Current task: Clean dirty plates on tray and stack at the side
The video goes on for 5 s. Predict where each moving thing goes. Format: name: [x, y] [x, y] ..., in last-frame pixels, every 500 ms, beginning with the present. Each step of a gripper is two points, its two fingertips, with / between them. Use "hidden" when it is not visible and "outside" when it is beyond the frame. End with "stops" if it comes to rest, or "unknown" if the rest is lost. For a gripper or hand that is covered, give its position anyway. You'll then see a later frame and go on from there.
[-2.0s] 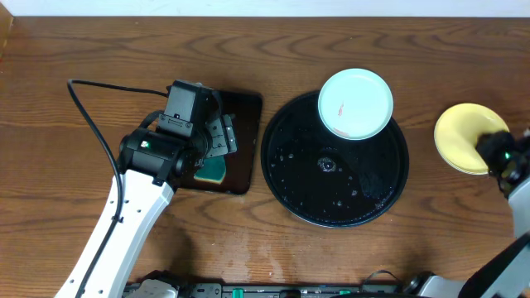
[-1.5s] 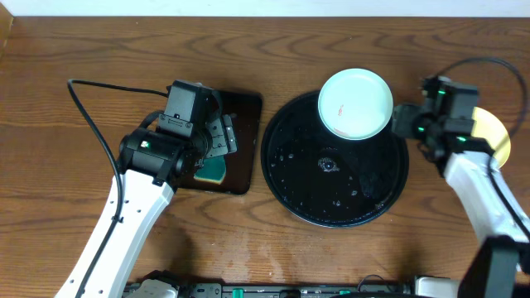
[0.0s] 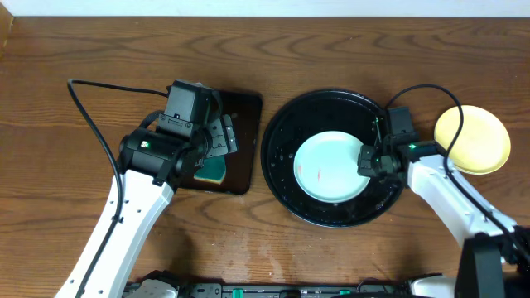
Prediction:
green and yellow sponge: [212, 161] [212, 161] [211, 160] [218, 159] [264, 157] [289, 158] [300, 163] [311, 167] [314, 167] [312, 165] [310, 162]
robot's left gripper: [203, 127]/[240, 121] [206, 136]/[241, 130] [214, 139]/[232, 138] [219, 142]/[221, 142] [267, 129]/[270, 130] [335, 152]/[338, 152] [338, 162]/[340, 163] [331, 159]/[333, 160] [340, 149]/[342, 150] [334, 154]/[336, 154] [309, 147]/[311, 148]
robot's right gripper: [369, 164]/[371, 164] [360, 164]/[371, 165] [359, 165]/[369, 165] [359, 165]/[369, 166] [359, 159]/[367, 160] [359, 167]/[362, 167] [364, 167]/[375, 167] [364, 172]/[368, 173] [366, 170]/[366, 170] [366, 170]/[366, 170] [362, 171]/[362, 171]

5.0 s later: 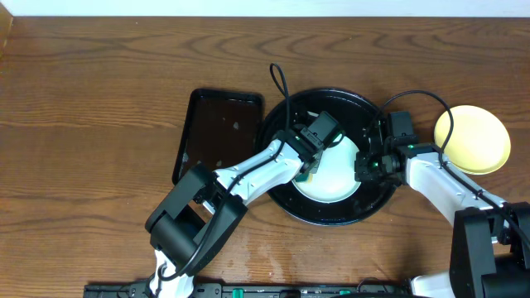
light green plate: [326, 166] [326, 167] [327, 168] [326, 168] [325, 168] [325, 168] [328, 164] [334, 158] [336, 147] [332, 149] [339, 149]
green and yellow sponge: [310, 162] [323, 165] [329, 176] [312, 171] [287, 158] [241, 150] [217, 146] stops
robot's left gripper: [309, 147]/[311, 148] [353, 157]/[355, 158] [359, 175]/[361, 175] [314, 155]/[317, 154] [305, 145]/[307, 145] [235, 114]/[238, 114] [213, 129]/[238, 128] [203, 113]/[238, 111] stops
robot's right gripper: [362, 171]/[362, 171] [362, 171]/[362, 171] [362, 171]/[362, 171] [362, 172]/[362, 172] [361, 172]/[361, 172] [361, 172]/[361, 172] [362, 173]/[362, 173] [374, 150]/[374, 150] [371, 136]/[371, 136] [358, 141]/[358, 141] [360, 142]/[360, 142]

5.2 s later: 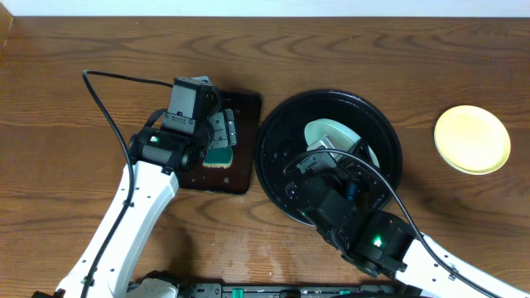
light green plate: [342, 149] [344, 151] [344, 151] [344, 151] [336, 148] [369, 134] [475, 133] [472, 138] stops
robot's right gripper: [362, 142]/[362, 142] [363, 141]/[363, 141] [363, 141]/[363, 141] [363, 141]/[363, 141] [363, 143]/[363, 143] [412, 137]/[412, 137] [509, 160]/[509, 160] [501, 139]/[512, 160] [397, 113]/[428, 117] [360, 170]/[394, 158] [358, 189]/[398, 169]

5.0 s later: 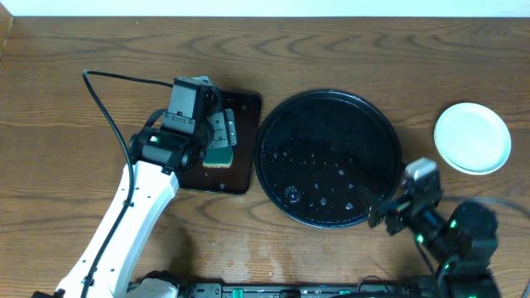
robot's left gripper: [204, 113]/[240, 112] [204, 113]/[240, 112] [204, 113]/[240, 112] [201, 118]/[237, 116] [155, 137]/[193, 134] [136, 162]/[174, 158] [145, 164]/[181, 161] stops

